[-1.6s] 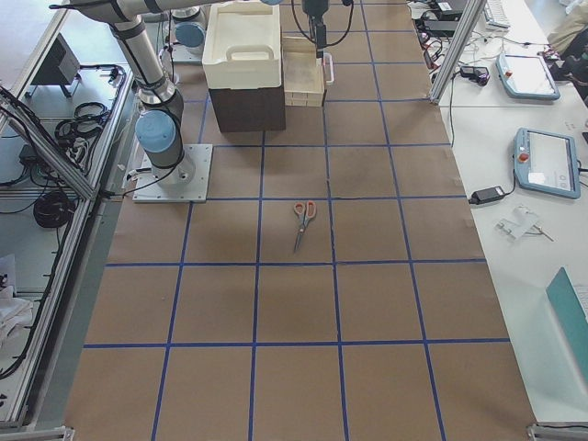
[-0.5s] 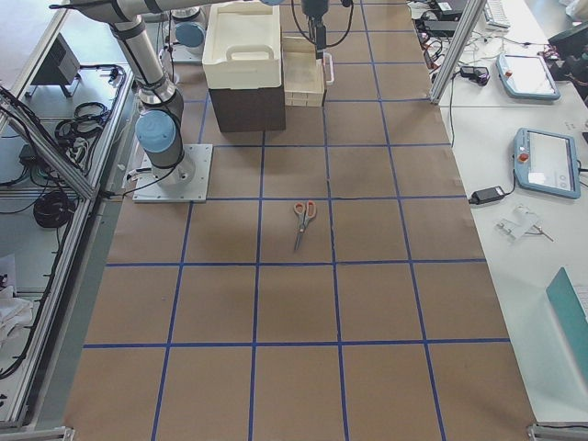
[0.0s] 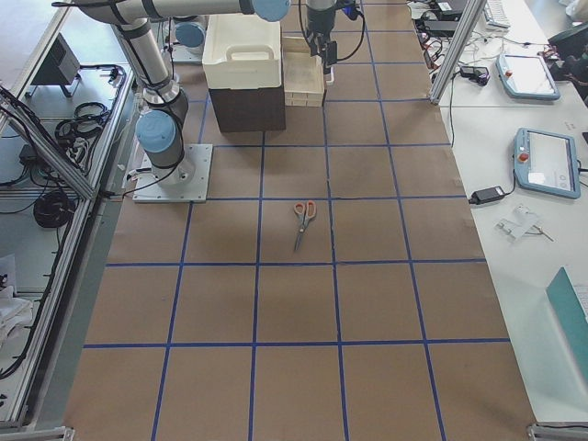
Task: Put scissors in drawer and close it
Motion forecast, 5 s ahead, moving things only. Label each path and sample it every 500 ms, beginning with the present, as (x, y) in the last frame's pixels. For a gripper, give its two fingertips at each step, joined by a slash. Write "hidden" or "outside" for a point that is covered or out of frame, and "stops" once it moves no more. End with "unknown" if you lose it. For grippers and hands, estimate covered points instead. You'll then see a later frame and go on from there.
robot's right gripper: (315, 56)/(327, 73) (310, 96)/(332, 112) (293, 157)/(320, 168) (293, 200)/(320, 208) (295, 217)/(320, 224) (294, 221)/(318, 226) (295, 223)/(316, 226) (296, 223)/(314, 226) (297, 224)/(312, 226) (300, 225)/(309, 227) (308, 223)/(317, 224)

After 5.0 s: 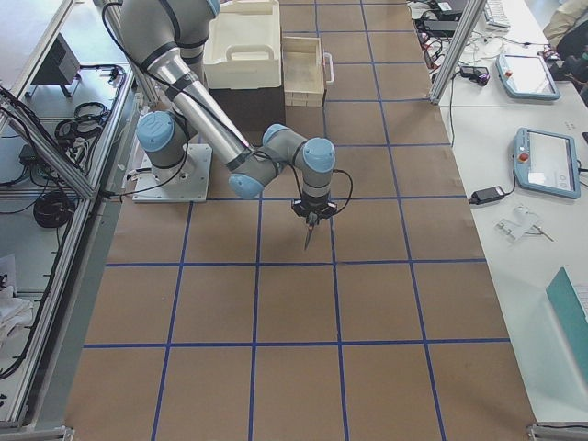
orange-handled scissors: (311, 220) (325, 171) (339, 122) (329, 81) (315, 42) (308, 40) (307, 46) (307, 52) (307, 58) (306, 62) (305, 67)
robot's right gripper: (308, 222)/(317, 223) (325, 194)/(335, 194) (336, 131)/(346, 130) (328, 79)/(338, 79) (311, 48)/(319, 48) (303, 48)/(311, 48) (303, 54)/(311, 54) (303, 59)/(311, 59) (303, 64)/(310, 64) (303, 65)/(310, 65) (299, 62)/(311, 63)

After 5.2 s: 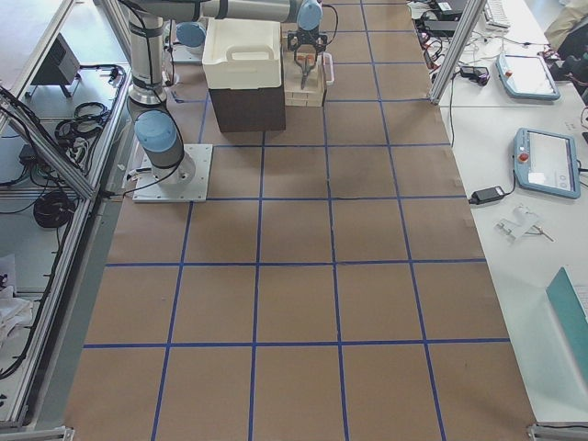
robot's left gripper: outside outside outside (340, 1)/(343, 13) (348, 25)/(351, 37) (348, 46)/(352, 59) (342, 56)/(347, 70) (335, 55)/(339, 69) (330, 52)/(334, 66) (325, 50)/(329, 65) (321, 48)/(324, 63)
robot's right gripper: (296, 60)/(315, 61) (302, 52)/(325, 52) (315, 47)/(340, 48) (315, 45)/(337, 54) (312, 40)/(324, 55) (314, 38)/(321, 54) stops

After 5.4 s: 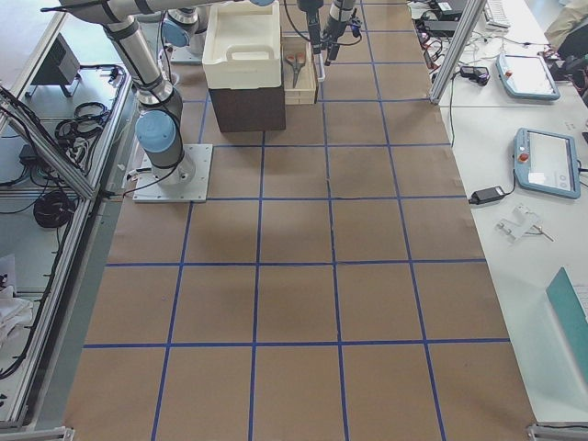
wooden drawer with white handle: (296, 71) (293, 71) (290, 71) (287, 71) (283, 70) (279, 70) (276, 70) (273, 70) stops
robot's left gripper: (323, 50)/(327, 64) (319, 51)/(324, 65) (314, 50)/(319, 65) (309, 49)/(314, 65) (305, 49)/(310, 64) (302, 47)/(306, 63) (298, 48)/(302, 64) (296, 49)/(300, 65) (292, 47)/(295, 64) stops

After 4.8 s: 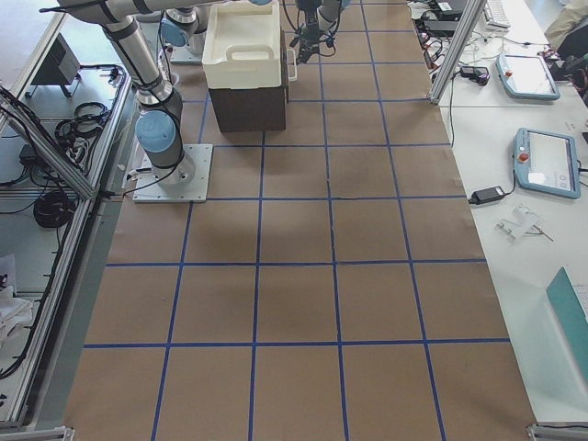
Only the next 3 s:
robot's left gripper: (291, 47)/(294, 64) (296, 44)/(299, 61) (320, 23)/(326, 36) outside outside outside outside

